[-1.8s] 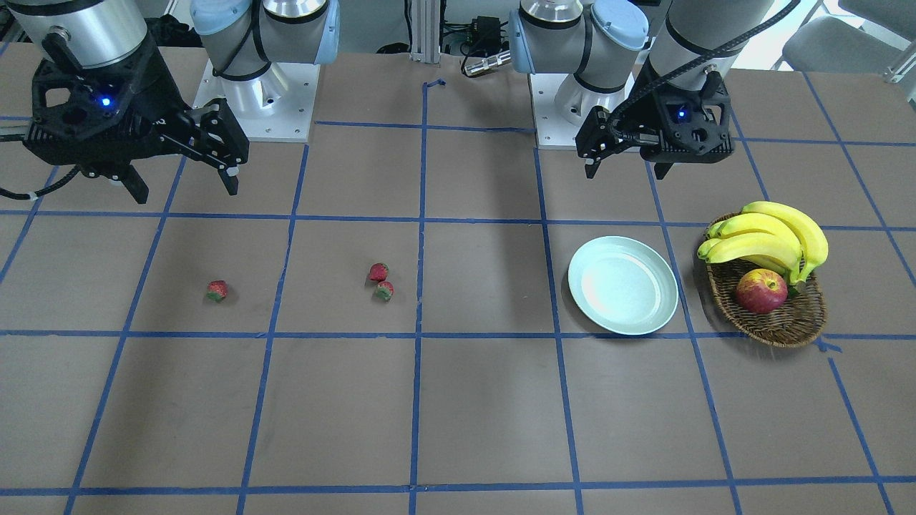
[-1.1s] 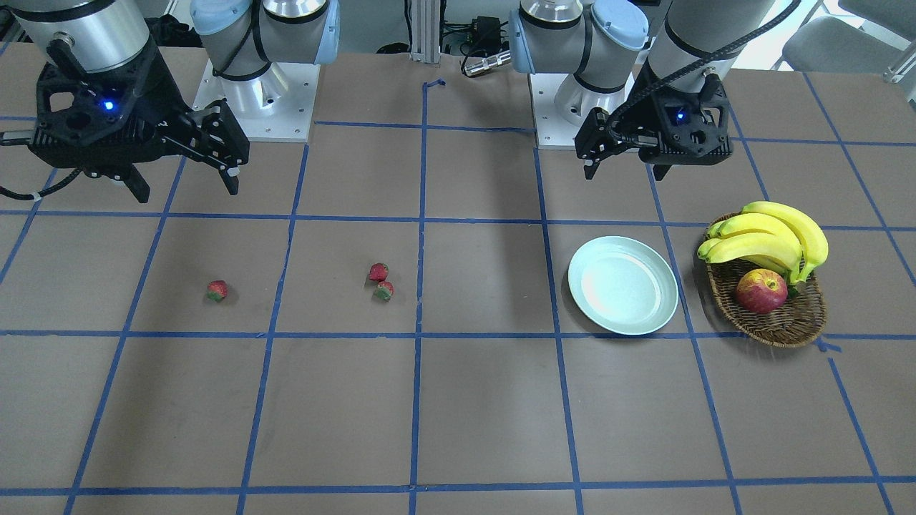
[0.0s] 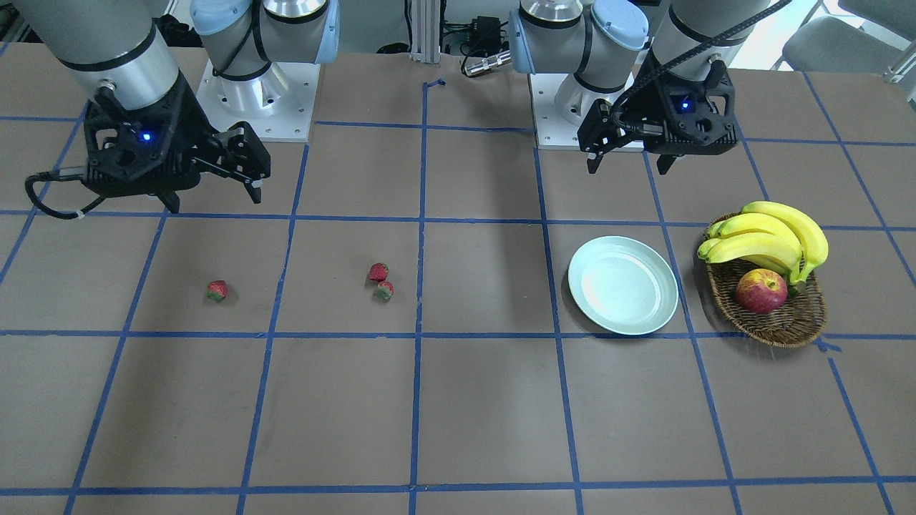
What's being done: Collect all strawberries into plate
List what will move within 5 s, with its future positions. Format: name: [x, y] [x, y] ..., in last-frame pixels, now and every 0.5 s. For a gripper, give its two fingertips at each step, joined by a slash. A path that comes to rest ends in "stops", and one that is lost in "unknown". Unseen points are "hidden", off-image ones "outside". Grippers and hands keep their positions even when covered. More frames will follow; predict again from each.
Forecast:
red strawberry: [384, 290] [384, 290] [384, 290] [384, 290] hidden hidden hidden hidden [388, 298] [434, 283] [461, 272]
robot's right gripper: [258, 199]/[183, 208] [337, 253]/[274, 261] [390, 294]/[337, 299] [400, 288]/[355, 292] [409, 289]/[365, 294] [411, 286]/[370, 289] [404, 282]/[373, 285] [394, 284]/[385, 285] [394, 285]/[387, 286] [433, 275]/[426, 276] [475, 256]/[469, 258]

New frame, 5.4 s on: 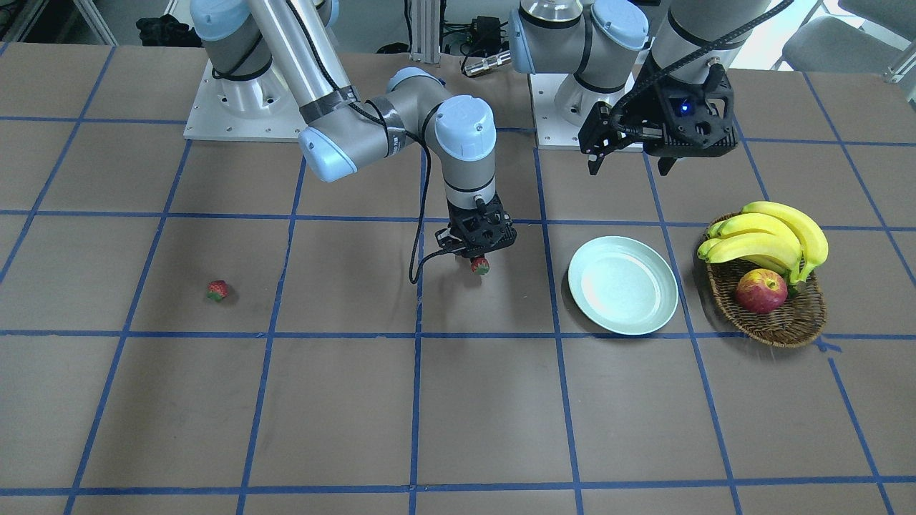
red strawberry: [218, 290] [218, 290] [218, 290] [218, 290] [218, 290] [218, 290] [218, 290] [218, 290] [218, 290] [274, 289] [338, 287]
robot's right gripper: [480, 256]/[472, 258] [493, 251]/[458, 260] [447, 259]/[394, 267] [331, 299]/[273, 302] [233, 302]/[181, 296] [240, 288]/[193, 277] [245, 284]/[202, 276] [242, 290]/[203, 287] [236, 290]/[210, 289] [226, 293]/[207, 293] [344, 284]/[325, 287]

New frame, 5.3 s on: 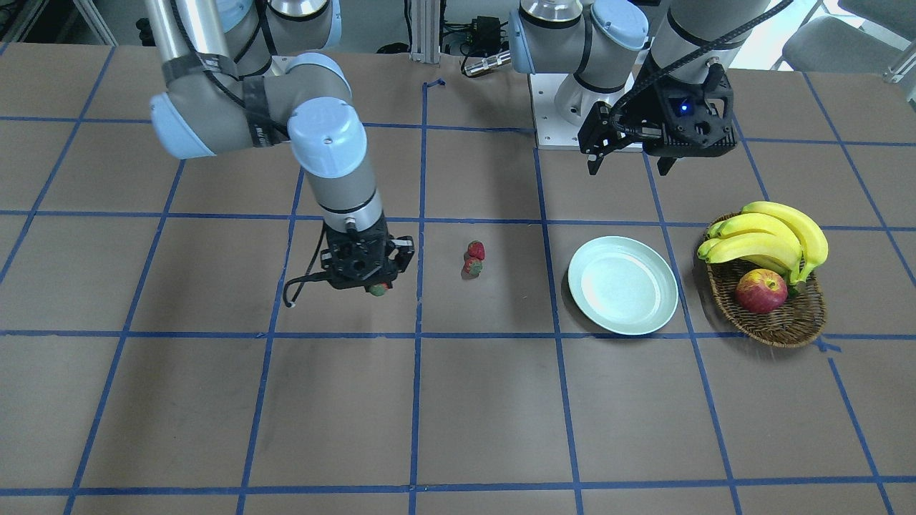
red strawberry: [376, 286] hidden hidden hidden hidden [451, 293] [451, 293] hidden hidden hidden hidden
robot's left gripper: [657, 173]/[593, 173] [658, 172]/[594, 173] [659, 173]/[595, 173] [658, 177]/[595, 177] [660, 185]/[596, 186] [641, 226]/[579, 228] [559, 279]/[502, 277] [498, 299]/[445, 291] [481, 303]/[433, 295] [464, 303]/[434, 298] [455, 304]/[438, 302]
robot's right gripper: [426, 286]/[408, 289] [466, 293]/[449, 295] [463, 291]/[445, 293] [467, 287]/[435, 290] [442, 276]/[387, 280] [268, 250]/[196, 256] [203, 144]/[114, 157] [253, 135]/[171, 149] [246, 174]/[164, 182] [255, 173]/[173, 182] [258, 171]/[177, 178]

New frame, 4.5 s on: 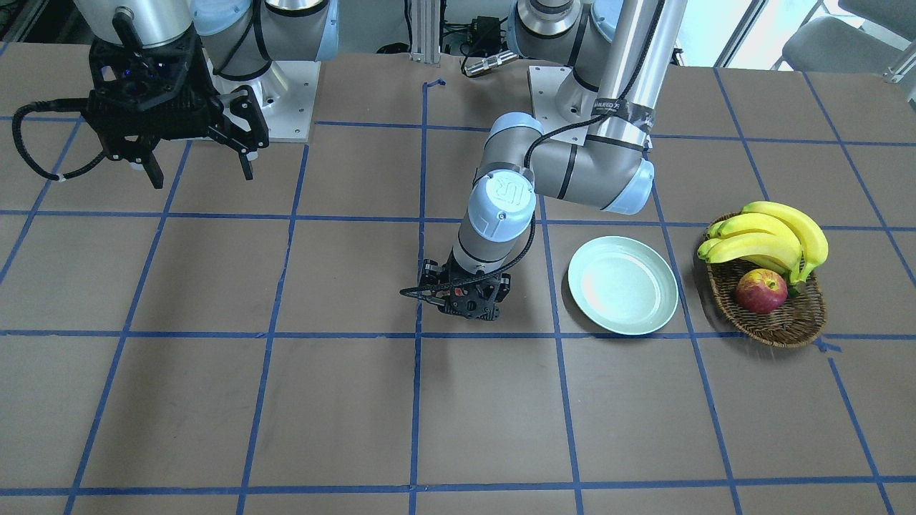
robot's left gripper: [466, 303]/[434, 298] [454, 304]/[438, 301] [516, 323]/[497, 322] [630, 321]/[612, 322] [656, 298]/[639, 300] [678, 296]/[630, 302] [611, 293]/[557, 299] [520, 277]/[469, 284] [497, 274]/[450, 280] [488, 266]/[447, 272] [475, 267]/[458, 270]
robot's right gripper: [254, 174]/[172, 182] [259, 171]/[177, 179] [240, 176]/[160, 174] [228, 175]/[149, 171] [237, 177]/[160, 175] [228, 175]/[150, 171] [229, 175]/[151, 173] [219, 174]/[137, 175] [221, 174]/[140, 176] stops

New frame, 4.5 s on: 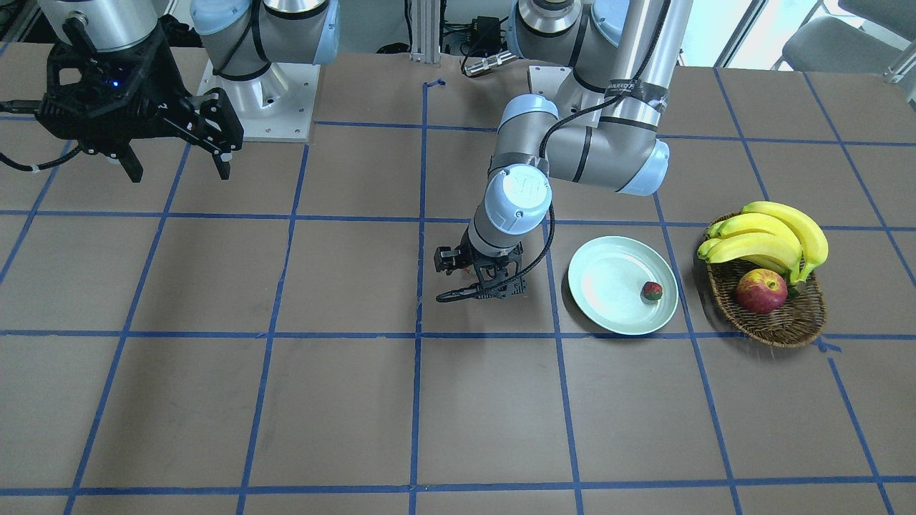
red strawberry: hidden hidden hidden [521, 298] hidden hidden hidden hidden [628, 308] stops
robot's left gripper: [488, 266]/[447, 272] [476, 267]/[458, 270] [479, 278]/[463, 280] [555, 305]/[538, 309] [615, 302]/[598, 306] [629, 298]/[613, 301] [642, 297]/[611, 303] [612, 290]/[562, 299] [504, 265]/[455, 272] [484, 262]/[437, 264] [492, 263]/[446, 262]

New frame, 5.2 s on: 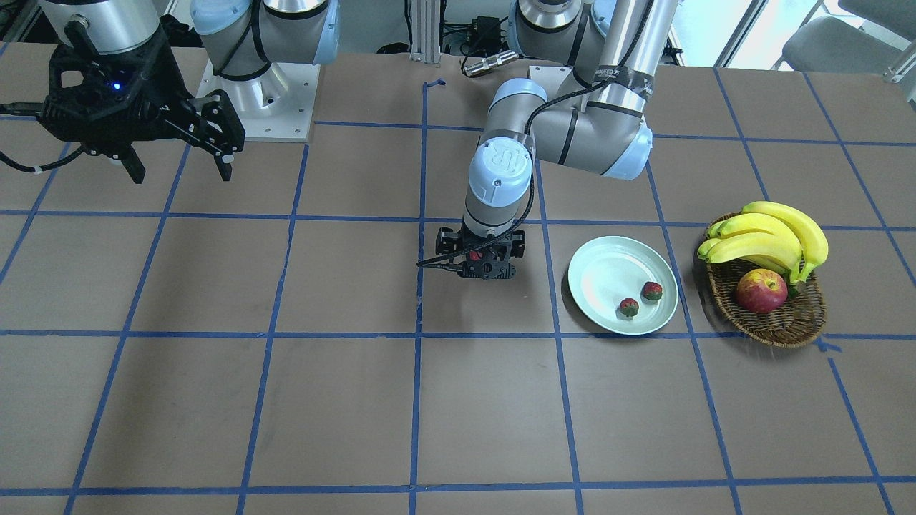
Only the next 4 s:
red strawberry: [474, 253] hidden hidden hidden hidden hidden hidden hidden [604, 308]
robot's left gripper: [498, 262]/[452, 261] [496, 262]/[458, 261] [484, 262]/[470, 261] [503, 278]/[488, 278] [595, 292]/[580, 293] [619, 290]/[605, 291] [635, 293]/[596, 297] [669, 281]/[612, 290] [682, 247]/[619, 254]
robot's right gripper: [226, 177]/[145, 179] [228, 176]/[148, 178] [231, 175]/[152, 178] [233, 176]/[155, 179] [235, 177]/[157, 180] [238, 179]/[160, 182] stops

